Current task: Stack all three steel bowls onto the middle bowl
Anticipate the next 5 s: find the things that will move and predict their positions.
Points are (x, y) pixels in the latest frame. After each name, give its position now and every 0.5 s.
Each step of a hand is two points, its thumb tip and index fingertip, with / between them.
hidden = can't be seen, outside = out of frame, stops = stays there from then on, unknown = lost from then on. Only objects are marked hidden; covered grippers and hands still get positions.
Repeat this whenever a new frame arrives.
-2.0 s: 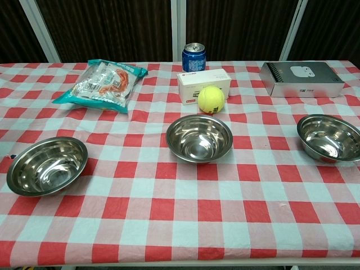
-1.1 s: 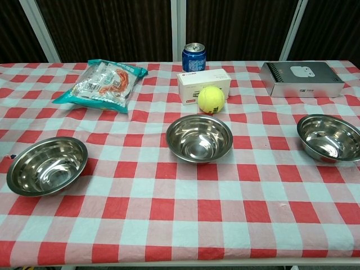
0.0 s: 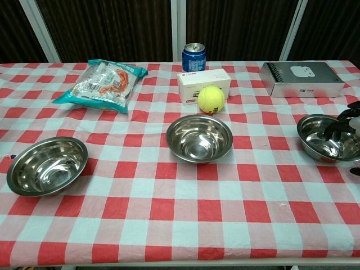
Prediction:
steel bowl: (331, 138) (329, 136) (326, 135) (329, 131) (328, 117) (265, 91) (208, 107) (196, 134) (197, 138) stops
right robot hand: (350, 170)/(326, 140) (338, 159)/(330, 151) (335, 159)/(331, 153) (335, 152)/(331, 144) (332, 137)/(328, 128) (273, 114)/(267, 104) (222, 127)/(217, 118) (228, 142)/(215, 124) (260, 134)/(206, 78) outside outside

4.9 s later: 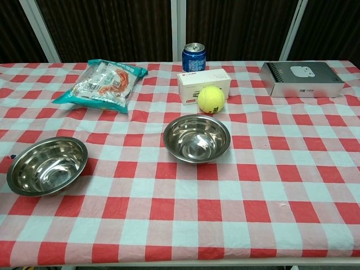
steel bowl: (47, 167) (47, 167) (47, 167) (47, 167) (47, 167) (47, 167) (45, 165) (40, 157) (63, 131) (121, 102) (160, 115)
left robot hand: outside (0, 194)/(34, 148) (7, 205)/(43, 163) (17, 200)/(45, 168) (20, 198)/(40, 176) (23, 195)/(35, 180) (26, 193)/(27, 184) (29, 189)/(24, 183) (53, 164)/(47, 157) (109, 132)/(104, 126) (143, 145)/(141, 139)

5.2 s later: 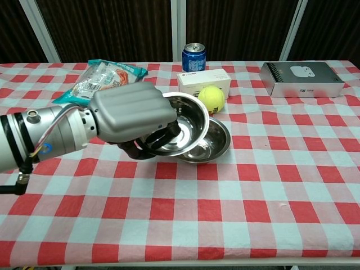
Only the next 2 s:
steel bowl: (173, 124) (187, 121) (192, 123) (197, 138) (197, 138)
left robot hand: (154, 155)/(153, 148) (168, 150)/(167, 143) (172, 151)/(173, 145) (161, 152)/(197, 133) (74, 101)/(107, 75)

